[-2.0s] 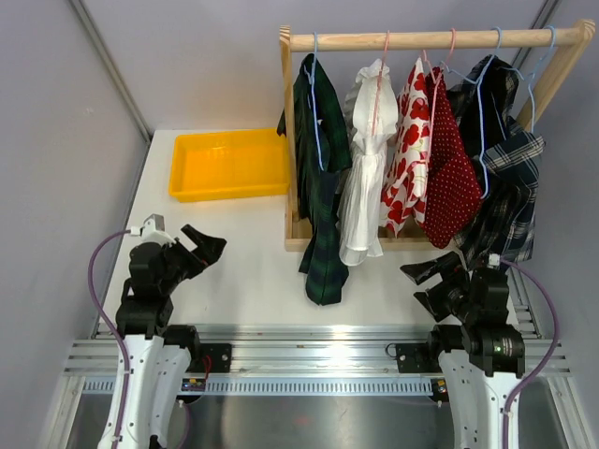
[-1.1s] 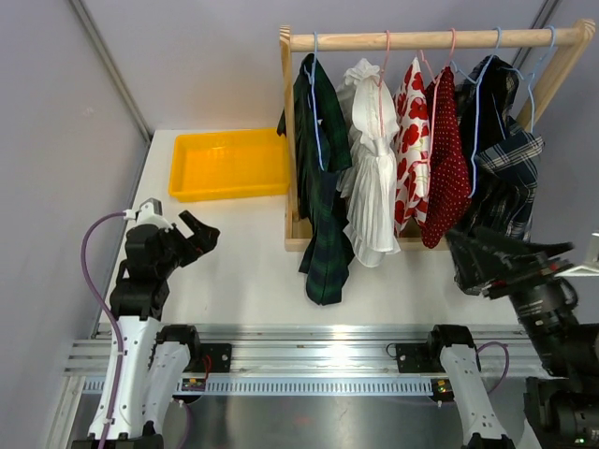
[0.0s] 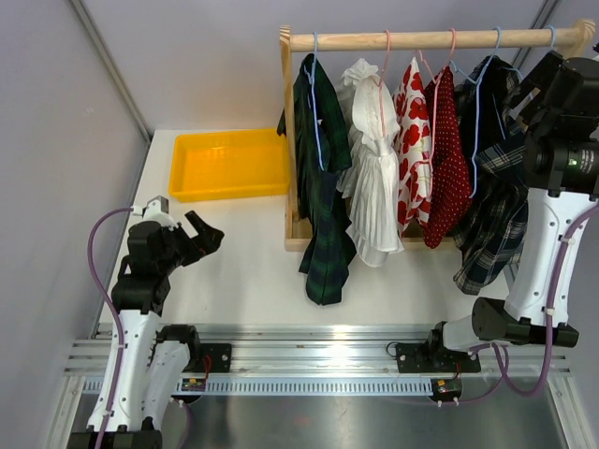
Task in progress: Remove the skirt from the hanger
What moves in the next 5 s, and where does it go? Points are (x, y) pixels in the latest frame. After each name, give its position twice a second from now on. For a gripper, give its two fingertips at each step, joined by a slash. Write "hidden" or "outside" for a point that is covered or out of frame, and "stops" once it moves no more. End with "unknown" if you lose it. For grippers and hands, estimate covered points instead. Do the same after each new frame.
navy plaid skirt: (493, 178) (492, 178) (469, 170) (461, 176) (464, 205) (467, 218) (461, 238) (441, 272) (426, 286) (426, 281) (421, 276)
white ruffled skirt: (371, 164) (369, 164) (367, 161) (365, 163) (365, 182) (366, 180) (368, 181) (368, 177) (368, 176) (365, 182) (367, 174)
blue wire hanger: (529, 89) (526, 89) (523, 91) (521, 93) (530, 122) (525, 145) (522, 171) (509, 200) (502, 213) (510, 180) (484, 208)
blue wire hanger: (314, 101) (314, 101) (314, 101) (314, 103) (314, 118) stops
pink wire hanger: (382, 86) (381, 86) (380, 86) (380, 88) (379, 101) (378, 105) stops
red floral skirt: (412, 150) (410, 150) (406, 146) (408, 149) (410, 173) (410, 164) (416, 163) (415, 162) (414, 159) (411, 157) (415, 150)
red polka-dot skirt: (446, 159) (444, 159) (439, 150) (432, 155) (434, 182) (435, 172) (437, 179) (439, 177) (450, 162) (447, 150) (452, 148)
robot's left gripper: (195, 245)/(222, 233) (195, 245)/(222, 233) (195, 245)/(222, 233) (188, 212)/(219, 204) (325, 144)/(365, 167) (407, 258)/(437, 301) (426, 280)/(453, 317) (432, 324)/(432, 324) (390, 374)/(390, 374) (378, 320)/(378, 321) (375, 284)/(375, 284)
robot's right gripper: (530, 91)/(569, 116) (513, 100)/(536, 115) (510, 100)/(511, 100) (502, 100)/(503, 100) (515, 136)/(516, 137) (507, 149)/(508, 150) (511, 170)/(511, 171) (507, 179)/(508, 180) (510, 186)/(510, 186) (521, 149)/(522, 149) (489, 173)/(490, 174)

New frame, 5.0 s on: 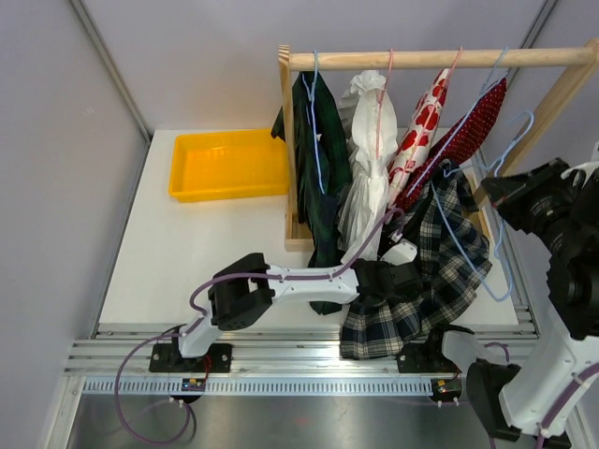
navy plaid skirt: (421, 276) (420, 283) (395, 318) (388, 323) (387, 322) (348, 296) (309, 270) (266, 240) (216, 165) (232, 129) (248, 147)
green plaid skirt: (318, 191) (318, 191) (316, 192) (316, 190) (316, 182) (316, 176) (316, 169) (311, 161) (305, 168) (295, 170) (299, 182)
white ruffled skirt: (367, 173) (367, 173) (363, 180) (363, 180) (365, 178) (367, 173) (369, 168) (371, 162) (365, 173) (351, 161) (362, 168)
blue wire hanger: (482, 210) (533, 226) (520, 170) (531, 120) (524, 94) (527, 100) (531, 107) (528, 112) (526, 103) (519, 105) (519, 105)
blue wire hanger: (314, 122) (313, 122) (313, 122) (313, 121) (312, 107) (309, 107) (305, 107) (300, 108) (305, 108) stops
pink wire hanger: (382, 106) (381, 105) (377, 105) (376, 104) (378, 91) (380, 92) (382, 93) (384, 93) (378, 91) stops
red floral skirt: (416, 150) (421, 151) (414, 168) (412, 170) (408, 164) (410, 159) (412, 154) (414, 148) (415, 163) (404, 152) (408, 159)
red polka-dot skirt: (453, 148) (454, 156) (447, 176) (444, 170) (445, 166) (447, 162) (449, 158) (450, 155) (455, 168) (445, 159) (443, 163)
robot's left gripper: (375, 282)/(375, 283) (368, 282)/(369, 282) (345, 360)/(346, 361) (331, 362)/(331, 362) (330, 361)/(330, 362) (303, 351)/(304, 351) (288, 288)/(288, 288) (220, 167)/(220, 167) (182, 60)/(183, 60) (193, 44)/(194, 44) (184, 126)/(217, 116)
robot's right gripper: (487, 180)/(487, 181) (569, 192)/(569, 192) (527, 148)/(528, 149) (553, 94)/(554, 94) (529, 80)/(529, 80) (515, 100)/(530, 111) (527, 113)/(565, 143) (535, 159)/(572, 190) (503, 165)/(537, 191) (489, 165)/(526, 188) (472, 163)/(510, 176)

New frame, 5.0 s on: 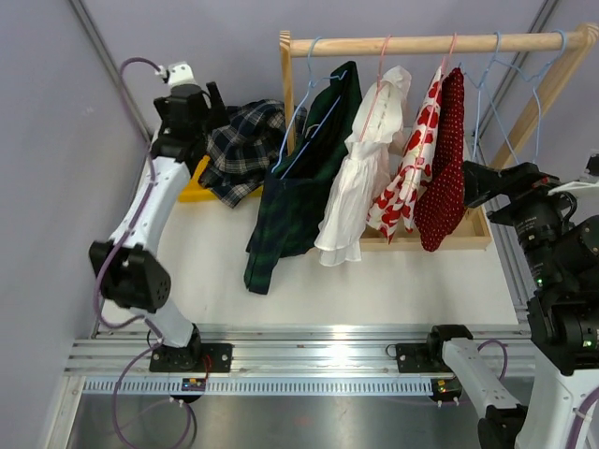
green plaid skirt: (299, 182) (298, 182) (298, 182) (296, 181) (291, 177) (295, 182) (313, 182) (309, 187) (313, 183) (311, 175) (314, 176)
blue wire hanger: (519, 105) (523, 100) (527, 98) (528, 98) (525, 100) (529, 112) (529, 112) (531, 111) (524, 112) stops
blue wire hanger: (307, 109) (306, 109) (306, 109) (305, 108) (300, 105) (302, 117) (313, 121) (311, 121) (311, 120) (304, 118) (299, 128)
pink wire hanger: (373, 91) (374, 91) (376, 91) (376, 90) (377, 89) (380, 102) (378, 103) (380, 99) stops
robot's left gripper: (182, 120)/(216, 110) (212, 81)/(250, 79) (263, 88)/(297, 93) (287, 103)/(301, 106) (290, 101)/(294, 102) (289, 114)/(293, 116) (308, 120)/(308, 120) (320, 139)/(321, 140) (315, 137)/(315, 137) (312, 130)/(312, 130) (306, 123)/(306, 123)
robot's right gripper: (467, 160)/(504, 171) (408, 107)/(433, 110) (445, 155)/(479, 161) (443, 162)/(478, 171) (444, 168)/(481, 176) (442, 170)/(478, 179) (442, 170)/(478, 179) (443, 171)/(479, 180) (444, 173)/(480, 181) (445, 158)/(481, 166) (413, 133)/(438, 130)

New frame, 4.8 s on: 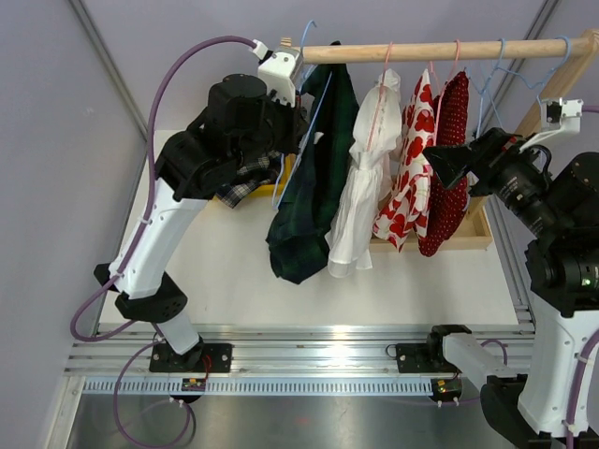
green plaid skirt: (314, 173) (316, 183) (314, 212) (315, 233) (315, 241) (315, 241) (315, 241) (315, 241) (315, 241) (318, 243) (304, 243)
white ruffled skirt: (364, 174) (373, 170) (376, 175) (380, 174) (368, 160) (370, 166) (372, 164) (370, 166) (373, 163) (377, 155) (377, 152)
blue wire hanger: (519, 110) (531, 110) (534, 110) (528, 110) (531, 110) (523, 113) (526, 114) (529, 114) (529, 110) (524, 105) (521, 103)
blue wire hanger: (301, 117) (295, 150) (274, 213) (281, 258) (308, 285) (308, 256) (252, 180) (275, 191) (309, 135) (322, 109) (316, 108)
pink wire hanger: (378, 97) (383, 97) (385, 97) (387, 97) (384, 97) (386, 97) (387, 97) (387, 97) (386, 92) (386, 87) (385, 86)
red floral skirt: (408, 164) (412, 157) (416, 158) (418, 154) (417, 152) (419, 150) (420, 145) (423, 148) (422, 143) (420, 134) (419, 132)
red polka-dot skirt: (446, 166) (446, 161) (446, 162) (448, 160) (446, 159) (453, 162) (455, 152) (456, 154) (456, 154) (454, 146) (452, 141)
robot's left gripper: (306, 123)/(306, 123) (308, 140)/(308, 140) (277, 227)/(277, 227) (296, 258)/(296, 258) (297, 304)/(297, 304) (290, 270)/(290, 270) (242, 209)/(242, 209) (271, 206)/(271, 206) (306, 140)/(306, 140) (312, 107)/(312, 107) (304, 126)/(341, 132)
robot's right gripper: (427, 147)/(458, 149) (404, 123)/(424, 121) (394, 152)/(412, 151) (395, 169)/(414, 164) (355, 199)/(379, 191) (357, 221)/(390, 212) (352, 231)/(383, 226) (355, 231)/(357, 231) (360, 236)/(361, 236) (373, 244)/(374, 243) (369, 234)/(370, 234)

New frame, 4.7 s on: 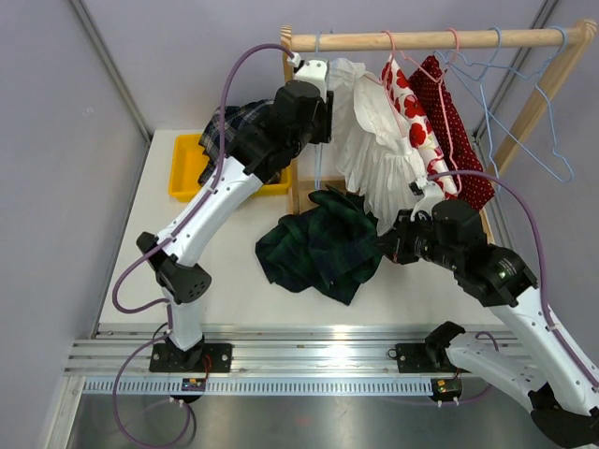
navy plaid skirt: (249, 148) (249, 148) (249, 148) (248, 148) (245, 148) (245, 147) (243, 144) (236, 139) (211, 136) (204, 136) (204, 136)
green plaid skirt: (321, 245) (288, 242) (255, 239) (240, 172) (255, 151) (261, 168) (257, 169) (242, 172) (215, 174) (206, 175) (206, 175)
white ruffled skirt: (379, 150) (375, 155) (371, 160) (369, 156) (378, 137) (383, 117) (376, 128) (381, 115) (375, 119) (375, 121) (377, 123)
blue wire hanger: (519, 103) (522, 103) (524, 103) (525, 103) (528, 103) (525, 99) (525, 95) (528, 98) (532, 98) (533, 103) (531, 104)
blue wire hanger: (319, 110) (314, 106) (308, 102) (321, 86) (329, 59) (329, 58) (337, 59) (333, 55) (338, 57) stops
pink wire hanger: (386, 86) (385, 86) (384, 86) (387, 78) (395, 58) (396, 49) stops
red floral skirt: (418, 129) (419, 134) (419, 139) (419, 143) (424, 133) (426, 118) (422, 127) (425, 121) (419, 128) stops
red polka-dot skirt: (451, 138) (452, 143) (453, 149) (455, 154) (458, 146) (458, 131) (455, 138) (456, 132) (451, 139) stops
wooden clothes rack: (422, 138) (422, 138) (422, 138) (425, 133) (431, 120) (435, 112) stops
yellow plastic bin: (231, 165) (231, 165) (231, 165) (231, 165) (231, 165) (231, 165) (228, 164) (221, 163) (199, 163) stops
robot's left gripper: (313, 119)/(328, 121) (269, 133)/(310, 138) (183, 209)/(222, 210) (168, 250)/(205, 242) (181, 252)/(217, 245) (199, 232)/(237, 231) (246, 157)/(278, 155) (225, 166)/(252, 163) (198, 146)/(227, 139) (237, 47)/(283, 52) (327, 63)/(362, 75)
robot's right gripper: (375, 243)/(375, 243) (350, 214)/(351, 213) (233, 148)/(234, 148) (197, 57)/(197, 56) (242, 59)/(274, 48) (207, 130)/(243, 97) (357, 180)/(386, 156) (424, 200)/(448, 178) (432, 196)/(460, 179) (499, 190)/(522, 177) (458, 204)/(487, 190)

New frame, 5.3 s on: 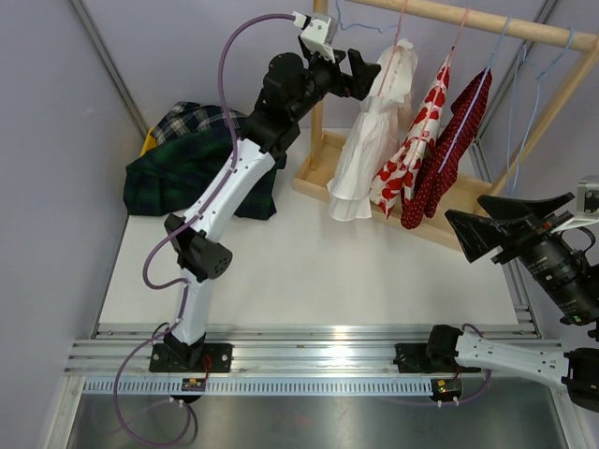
white ruffled skirt: (373, 131) (382, 120) (365, 128) (361, 127) (363, 129) (366, 130) (377, 132) (382, 133) (381, 145) (374, 149) (359, 185)
blue wire hanger: (344, 58) (354, 58) (343, 60) (340, 63) (339, 61) (340, 62) (342, 64) (343, 66) (343, 67) (342, 67) (337, 67)
pink wire hanger: (391, 49) (394, 49) (388, 49) (385, 49) (384, 51) (385, 60) (395, 67) (402, 73) (398, 86) (398, 103) (407, 138)
red floral skirt: (414, 140) (421, 122) (415, 133) (413, 132) (412, 138) (414, 139) (417, 140) (421, 138) (423, 136) (423, 136) (416, 136)
red polka-dot skirt: (446, 152) (454, 131) (448, 143) (449, 140) (446, 149) (445, 151) (444, 153) (446, 148) stops
robot's left gripper: (344, 53)/(377, 64) (364, 72)/(393, 82) (272, 95)/(310, 105) (251, 158)/(286, 169) (245, 170)/(279, 181) (263, 174)/(296, 187) (356, 163)/(383, 183) (394, 183)/(394, 183) (373, 247)/(373, 247) (376, 240)/(376, 240) (348, 145)/(348, 145)
robot's right gripper: (446, 208)/(477, 195) (447, 192)/(488, 182) (343, 75)/(391, 67) (376, 54)/(407, 62) (354, 69)/(374, 75) (364, 77)/(365, 77) (382, 76)/(382, 76) (383, 85)/(384, 86) (385, 85)/(385, 85) (382, 97)/(382, 97) (390, 153)/(390, 153)

